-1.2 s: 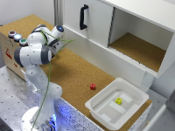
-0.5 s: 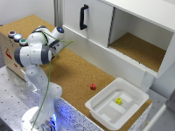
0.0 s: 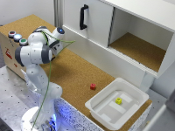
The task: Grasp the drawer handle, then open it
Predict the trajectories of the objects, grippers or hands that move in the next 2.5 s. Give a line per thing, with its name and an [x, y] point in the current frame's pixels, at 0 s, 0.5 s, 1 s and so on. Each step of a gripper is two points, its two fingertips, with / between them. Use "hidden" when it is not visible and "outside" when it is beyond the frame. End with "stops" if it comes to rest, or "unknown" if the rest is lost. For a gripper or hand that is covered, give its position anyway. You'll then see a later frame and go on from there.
wooden drawer with black handle: [31, 49] [31, 49] [35, 51] [38, 53] [41, 55] [43, 57]
gripper: [50, 51]/[48, 48] [50, 50]/[49, 49] [53, 52]/[51, 50] [57, 55]/[56, 53] [62, 57]/[60, 56] [64, 59]/[63, 57]

